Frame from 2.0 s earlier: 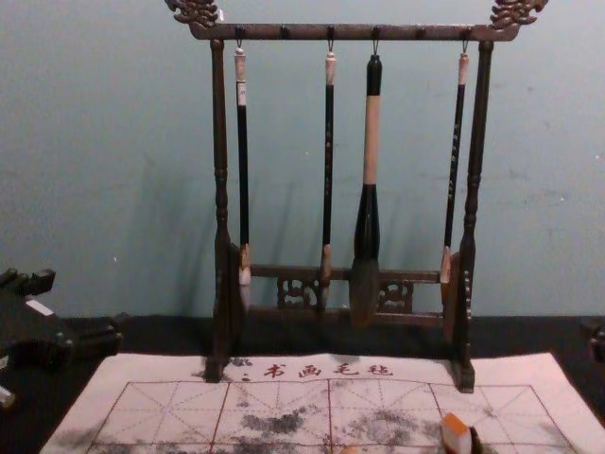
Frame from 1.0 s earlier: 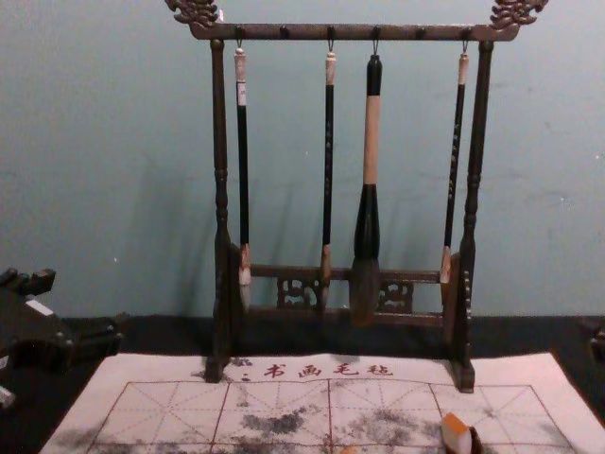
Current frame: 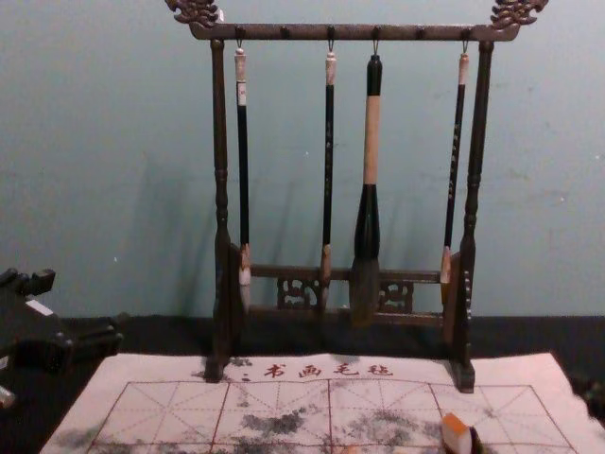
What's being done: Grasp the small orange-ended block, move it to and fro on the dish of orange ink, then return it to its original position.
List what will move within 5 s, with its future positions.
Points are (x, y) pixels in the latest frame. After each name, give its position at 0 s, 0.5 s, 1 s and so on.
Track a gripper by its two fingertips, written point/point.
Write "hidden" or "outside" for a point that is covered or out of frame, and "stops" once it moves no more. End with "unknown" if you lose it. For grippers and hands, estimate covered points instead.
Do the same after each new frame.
small orange-ended block: (457, 446) (457, 446) (457, 446) (457, 446) (457, 446) (457, 446) (457, 446) (457, 446) (467, 395) (467, 339) (406, 369)
robot's right gripper: (578, 374)/outside outside/(571, 403) outside/(500, 400) outside/(482, 393) outside/(472, 400) outside/(469, 401) (425, 450)/(456, 415) (441, 438)/(449, 428) (451, 384)/(460, 376) (461, 310)/(471, 305) (399, 337)/(407, 332)

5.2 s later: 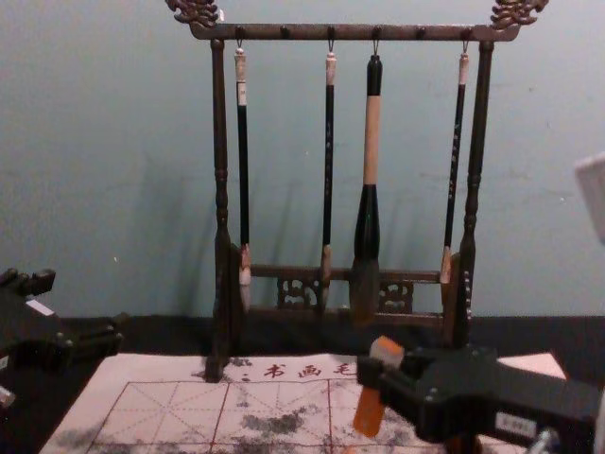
small orange-ended block: (377, 387) (353, 413) (337, 429) (332, 432) (330, 435) (340, 439) (350, 443) (342, 446) (321, 450) (320, 440) (333, 441)
robot's right gripper: (369, 362)/(377, 356) (337, 402)/(344, 395) (322, 415)/(329, 408) (318, 421)/(325, 414) (316, 424)/(323, 417) (327, 422)/(334, 414) (338, 424)/(345, 417) (336, 448)/(343, 440) (307, 452)/(315, 444) (302, 434)/(310, 426) (329, 415)/(337, 408)

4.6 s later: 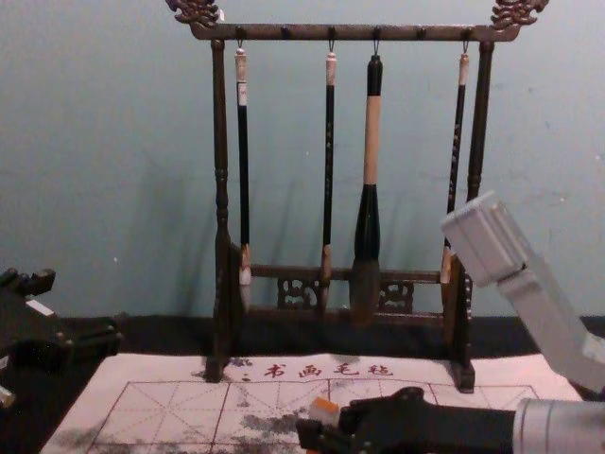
small orange-ended block: (320, 438) (336, 442) (351, 447) (343, 442) (328, 435) (338, 436) (359, 442) (355, 451) (345, 443) (335, 435) (358, 394)
robot's right gripper: (307, 429)/(314, 421) (334, 416)/(341, 409) (344, 440)/(351, 432) (313, 452)/(321, 445) (298, 432)/(305, 425) (326, 416)/(334, 408) (349, 435)/(356, 427) outside/(343, 446) (301, 451)/(308, 443) (311, 426)/(318, 418) (330, 415)/(337, 408)

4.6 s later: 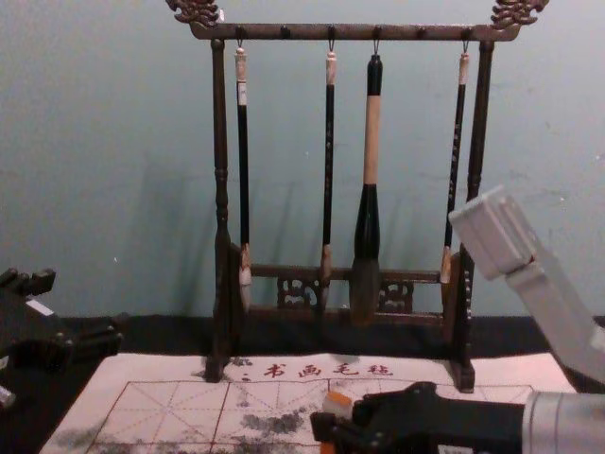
small orange-ended block: (333, 433) (364, 384) (395, 335) (426, 286) (472, 359) (487, 394) (482, 406) (477, 417) (468, 427) (465, 435) (466, 438)
robot's right gripper: (320, 421)/(327, 414) (330, 413)/(337, 406) (338, 346)/(346, 340) (415, 261)/(423, 257) (479, 327)/(488, 322) (474, 375)/(484, 371) (471, 377)/(480, 373) (464, 395)/(474, 391) (456, 404)/(465, 399) (451, 422)/(460, 416) (453, 422)/(462, 416)

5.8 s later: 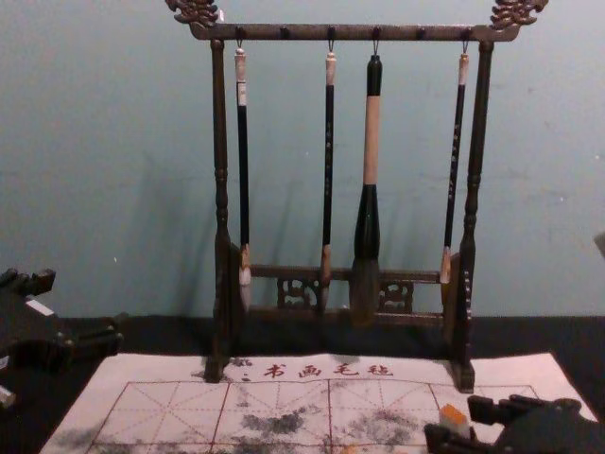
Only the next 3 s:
small orange-ended block: (455, 441) (478, 440) stops
robot's right gripper: (436, 431)/(472, 406) (423, 441)/(485, 397) (423, 436)/(486, 392) (505, 281)/(582, 249) (533, 385)/outside stops

